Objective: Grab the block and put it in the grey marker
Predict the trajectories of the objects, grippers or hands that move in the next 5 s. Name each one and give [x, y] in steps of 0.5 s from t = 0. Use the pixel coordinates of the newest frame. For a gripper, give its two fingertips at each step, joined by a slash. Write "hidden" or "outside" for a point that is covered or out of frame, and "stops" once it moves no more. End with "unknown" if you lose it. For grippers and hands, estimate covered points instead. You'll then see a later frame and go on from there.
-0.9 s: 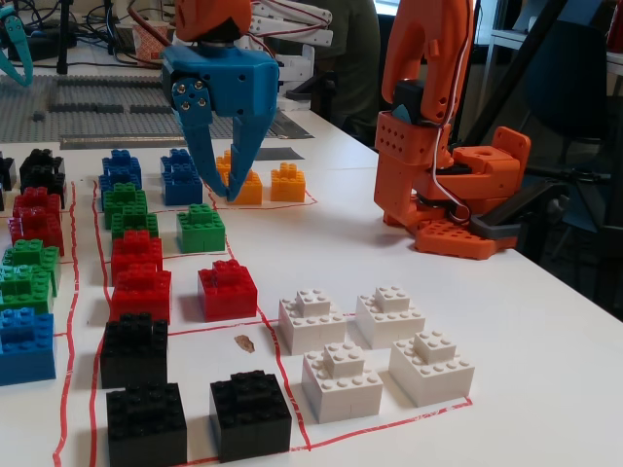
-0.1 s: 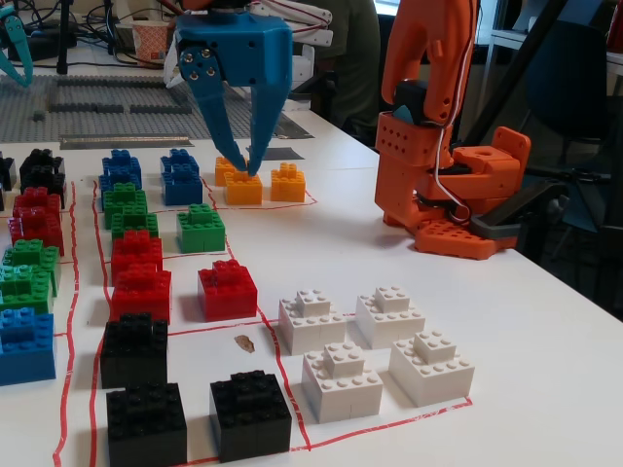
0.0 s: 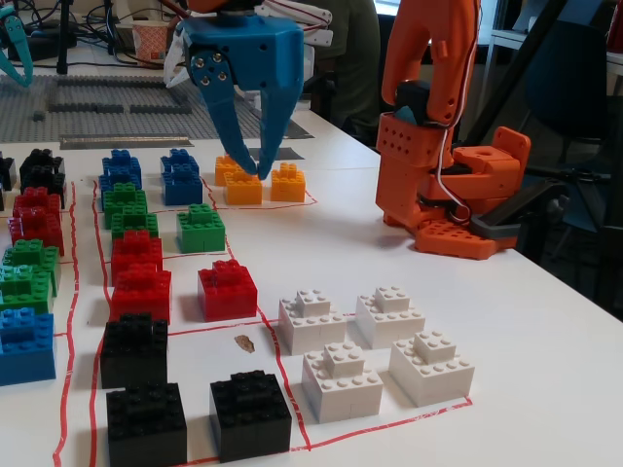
red block: [227, 290] [227, 290] [227, 290] [227, 290] [227, 290] [229, 290] [234, 289] [240, 286] [226, 159] [237, 132] [248, 113]
gripper: [256, 183]/[256, 183] [278, 214]/[278, 214] [274, 235]/[232, 237] [269, 256]/[208, 262] [274, 275]/[217, 285] [262, 287]/[206, 298] [258, 291]/[222, 297] [262, 288]/[228, 295] [248, 173]/[214, 176] [236, 126]/[208, 126] [272, 125]/[250, 126]

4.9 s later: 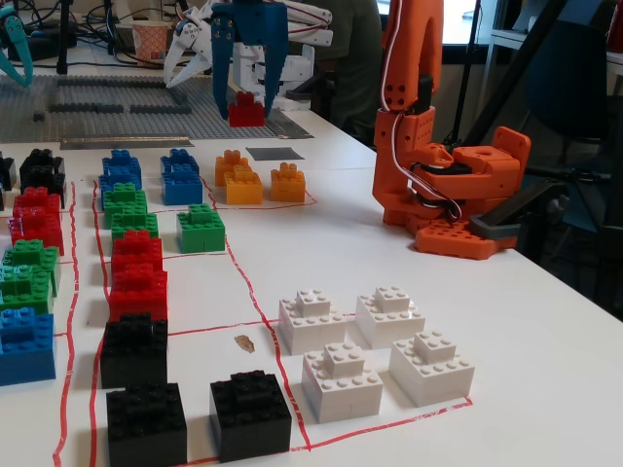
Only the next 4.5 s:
red block: [245, 111] [260, 121] [267, 132] [271, 141] stops
gripper: [262, 118]/[239, 117] [276, 125]/[256, 124] [289, 138]/[270, 137] [289, 142]/[258, 140] [310, 132]/[269, 133] [258, 106]/[244, 105] [224, 134]/[222, 134] [229, 164]/[228, 164] [224, 175]/[224, 175] [225, 181]/[224, 181]

